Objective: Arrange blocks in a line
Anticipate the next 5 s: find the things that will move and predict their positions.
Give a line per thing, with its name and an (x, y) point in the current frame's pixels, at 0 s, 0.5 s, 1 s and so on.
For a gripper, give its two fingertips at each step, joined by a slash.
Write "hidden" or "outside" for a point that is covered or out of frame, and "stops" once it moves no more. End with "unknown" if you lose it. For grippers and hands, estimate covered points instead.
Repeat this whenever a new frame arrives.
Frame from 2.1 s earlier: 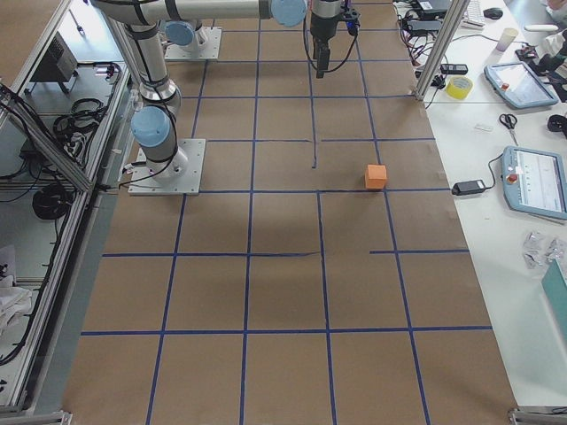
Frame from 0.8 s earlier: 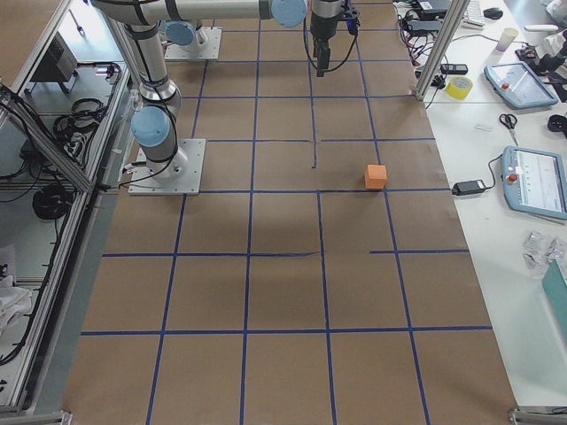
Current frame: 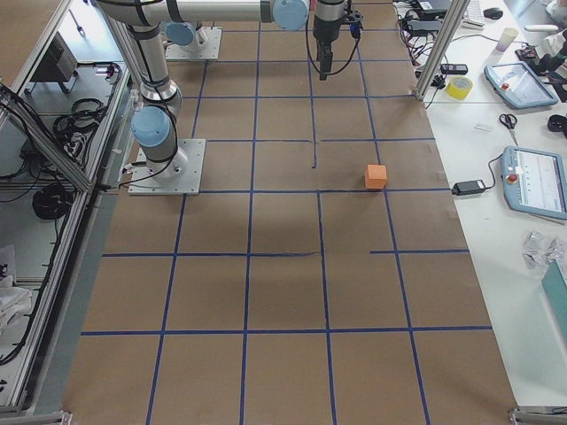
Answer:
robot's right gripper: (320, 62)/(322, 79) (334, 74)/(336, 91) (353, 108)/(352, 126) (368, 134)/(366, 152) (365, 146)/(364, 164) (368, 157)/(367, 175) (370, 162)/(369, 180) (373, 164)/(371, 182) (373, 165)/(372, 183) (374, 166)/(373, 183) (376, 168)/(376, 180)

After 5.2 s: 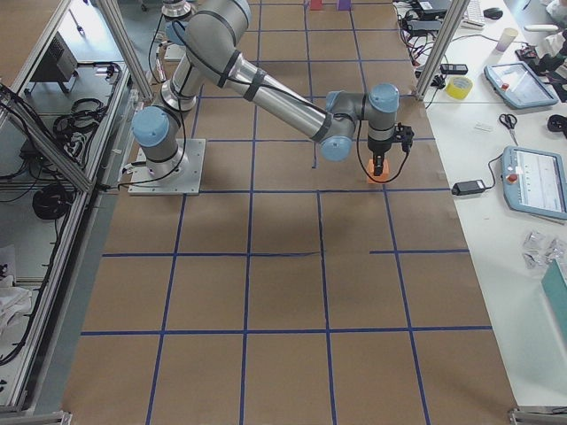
orange block: (378, 171) (377, 147) (366, 120) (354, 93) (343, 84) (338, 84) stops
robot's left gripper: outside outside outside outside outside outside outside outside outside outside/(324, 9) (331, 26)/(336, 37)
robot's right gripper: (377, 163)/(377, 175) (376, 140)/(377, 151) (366, 103)/(369, 112) (352, 81)/(354, 89) (341, 75)/(341, 83) (336, 78)/(336, 86) (334, 78)/(335, 87) (334, 69)/(334, 83) (331, 49)/(331, 63) (324, 38)/(324, 52) (326, 40)/(327, 52)

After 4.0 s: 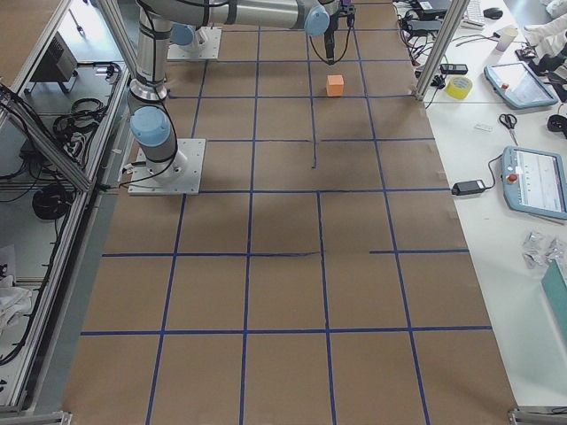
orange block: (335, 86) (335, 86) (335, 86) (335, 86) (335, 86) (335, 86) (335, 86) (336, 80) (339, 66) (341, 38) (341, 9)
robot's left gripper: outside outside/(324, 9) (331, 26)/(336, 37) (334, 51)/(339, 64) (335, 65)/(339, 77) (334, 73)/(338, 85) (334, 77)/(338, 89) (336, 80)/(339, 89) (339, 72)/(340, 80) (343, 36)/(346, 44) outside/(343, 7)
robot's right gripper: (331, 49)/(331, 63) (324, 38)/(324, 52) (326, 40)/(327, 52) (330, 45)/(332, 60) (325, 54)/(328, 70) (317, 65)/(319, 82) (313, 66)/(315, 84) (309, 67)/(307, 85) stops

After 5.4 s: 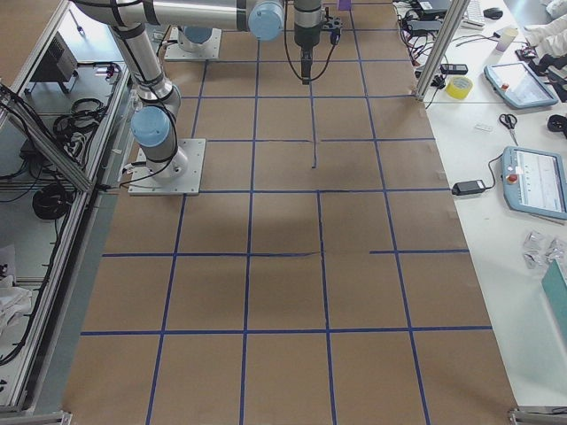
robot's left gripper: outside outside outside outside outside outside outside outside/(332, 1) stops

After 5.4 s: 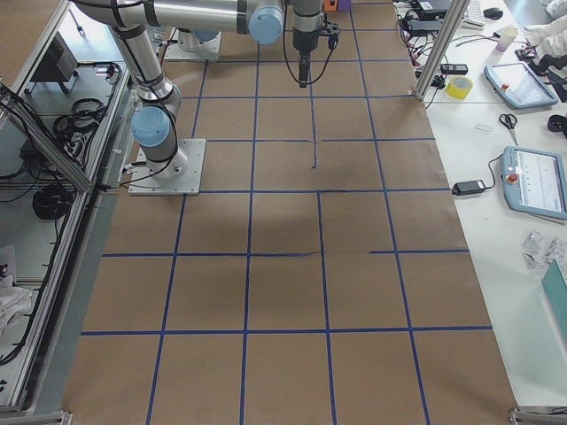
robot's left gripper: outside/(333, 4) outside outside outside outside outside outside outside outside stops

